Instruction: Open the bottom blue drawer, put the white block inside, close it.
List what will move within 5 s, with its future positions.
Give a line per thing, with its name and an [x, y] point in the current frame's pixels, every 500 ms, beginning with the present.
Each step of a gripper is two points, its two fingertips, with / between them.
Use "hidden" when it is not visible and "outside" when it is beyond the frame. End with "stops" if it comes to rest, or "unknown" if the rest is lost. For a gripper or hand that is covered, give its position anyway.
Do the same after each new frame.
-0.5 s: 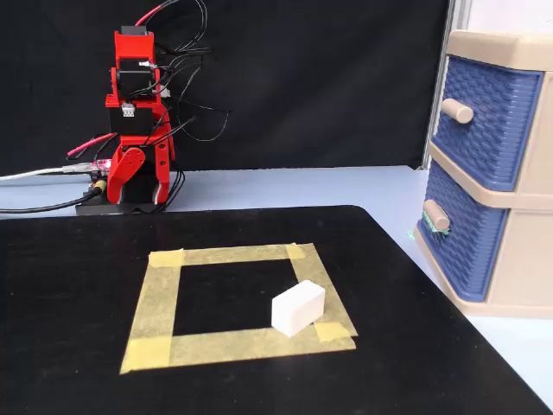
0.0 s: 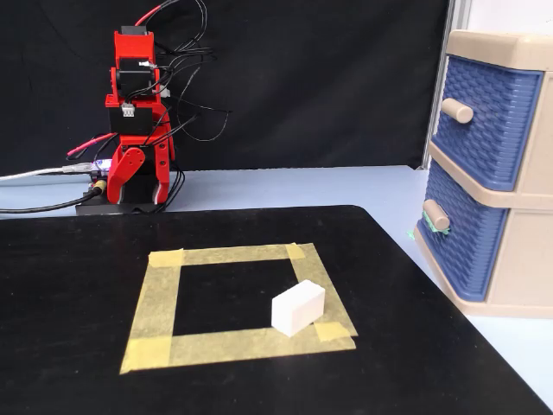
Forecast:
blue drawer with green-taped handle: [525, 226] [525, 226] [525, 226] [525, 226] [525, 226] [465, 223] [422, 220] [410, 220] stops
white block: [298, 308] [298, 308] [298, 308] [298, 308] [298, 308] [298, 308] [298, 308] [298, 308] [298, 308] [315, 255] [336, 189]
red robot gripper: [160, 201]/[114, 202] [254, 200]/[221, 217] [347, 198]/[327, 231] [426, 197]/[416, 242] [440, 203]/[434, 235] [383, 201]/[376, 232] [314, 180]/[290, 205] [282, 199]/[242, 210] [300, 293]/[259, 288] [324, 258]/[285, 256] [350, 191]/[314, 197]

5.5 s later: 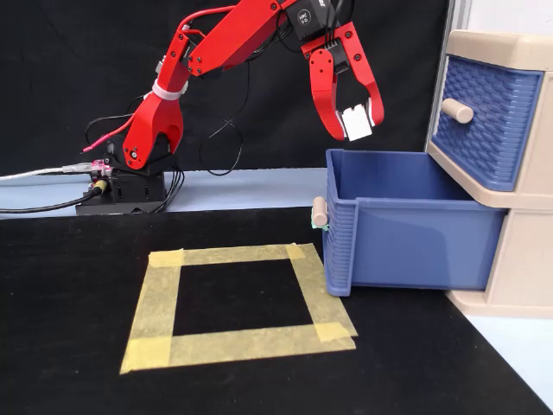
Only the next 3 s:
blue drawer with green-taped handle: [410, 220] [410, 220] [410, 220] [492, 224] [525, 226] stops
red robot gripper: [376, 124]/[342, 138] [334, 143]/[294, 150] [291, 162]/[245, 161] [396, 185]/[344, 199] [261, 115]/[215, 124] [160, 201]/[113, 203] [159, 201]/[114, 201]

